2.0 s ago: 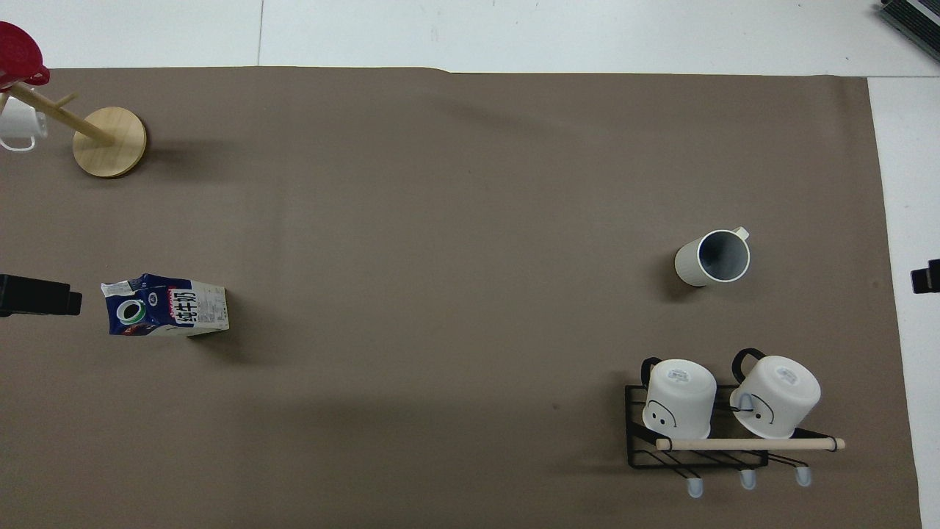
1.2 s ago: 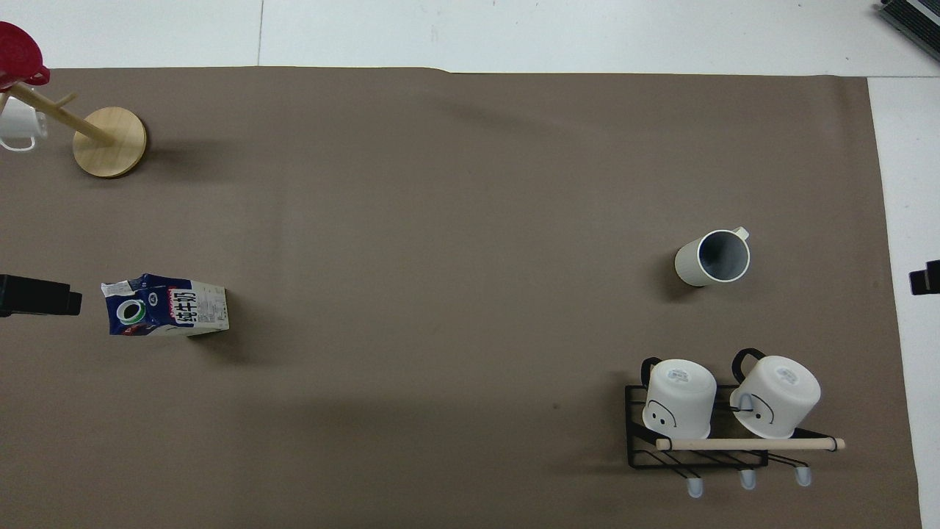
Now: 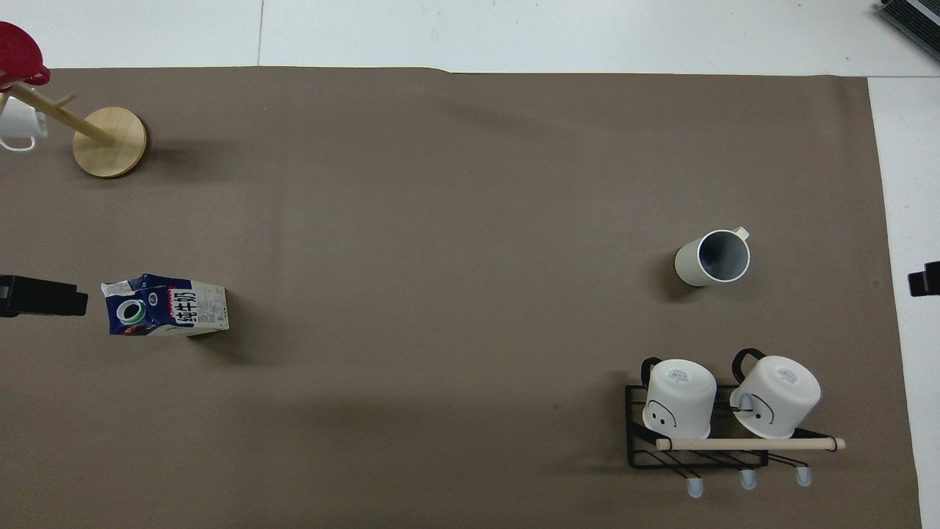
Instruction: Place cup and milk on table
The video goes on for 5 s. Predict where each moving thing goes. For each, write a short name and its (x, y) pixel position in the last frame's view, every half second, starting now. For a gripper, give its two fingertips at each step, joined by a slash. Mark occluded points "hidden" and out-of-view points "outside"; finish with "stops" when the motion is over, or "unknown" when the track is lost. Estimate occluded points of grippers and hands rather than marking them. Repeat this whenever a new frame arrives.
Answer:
robot's left gripper: (75, 303)/outside (75, 303)/outside (68, 303)/outside (67, 303)/outside (92, 304)/(8, 304) (127, 298)/(52, 298) (156, 298)/(89, 299) (172, 303)/(108, 304) (172, 305)/(120, 306) (161, 301)/(128, 302) (144, 290)/(114, 292)
robot's right gripper: outside/(919, 284) outside/(920, 284) outside/(894, 278) (843, 259)/(772, 273) (765, 256)/(712, 281) (743, 255)/(694, 281) (725, 263)/(690, 282) (703, 272)/(701, 273) (688, 276)/(686, 277) (599, 300)/(596, 301) (519, 313)/(517, 314)

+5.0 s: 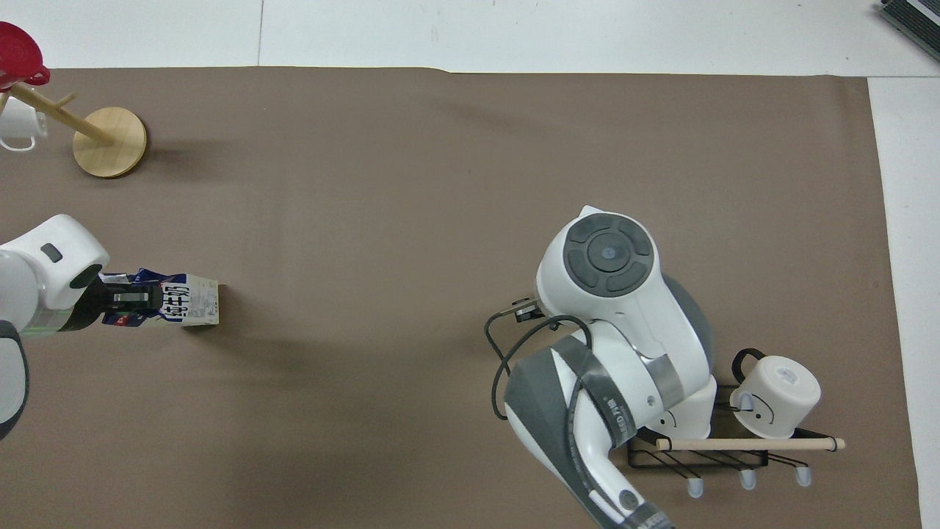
white mug with grey interior: hidden hidden (491, 322) (491, 322) (489, 316) (488, 312) (486, 305) stops
blue and white milk carton: (159, 298) (143, 288) (140, 285) (158, 288) (168, 287) (170, 287) (197, 289) (263, 296) (310, 300) (386, 309) (391, 312)
robot's left gripper: (145, 291)/(115, 292) (133, 284)/(103, 285) (133, 282)/(103, 284) (156, 283)/(125, 286) (164, 281)/(133, 285) (172, 280)/(141, 284) (190, 284)/(159, 288) (270, 291)/(238, 296) (375, 309)/(345, 316) (392, 305)/(364, 312) (401, 317)/(374, 323)
robot's right gripper: (523, 312)/(520, 313) (481, 323)/(479, 323) (473, 325)/(470, 326) (473, 326)/(470, 327) (470, 318)/(468, 319) (474, 317)/(464, 322) (490, 310)/(450, 329) (545, 299)/(486, 321) (648, 274)/(579, 285) (779, 286)/(704, 289) (871, 291)/(796, 289)

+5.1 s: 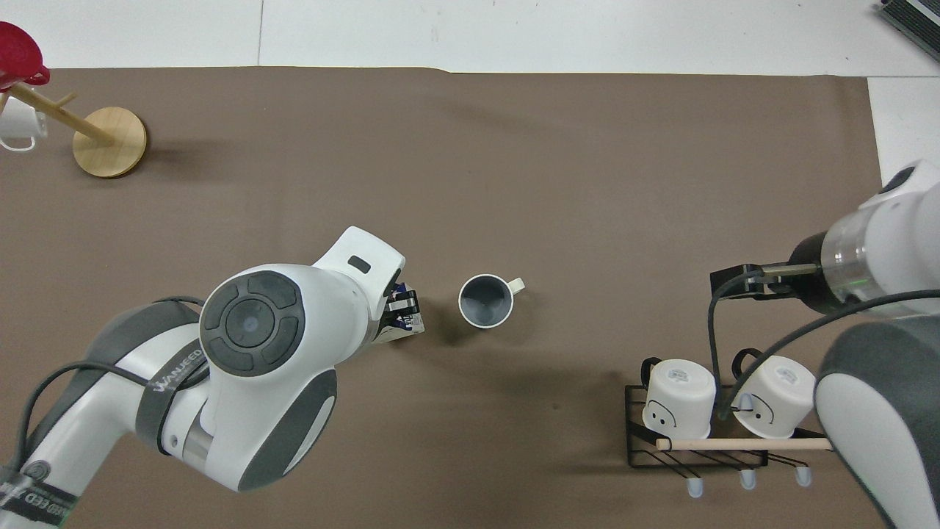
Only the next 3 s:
robot's left gripper: (401, 317)/(374, 323) (414, 316)/(370, 324) (417, 315)/(355, 327) (359, 295)/(289, 317) (215, 275)/(134, 284) (141, 268)/(53, 277) (128, 270)/(38, 276)
robot's right gripper: (891, 292)/(817, 289) (909, 276)/(833, 271) outside/(874, 251) outside/(910, 269) outside/(893, 278) outside/(890, 283) outside/(881, 279)

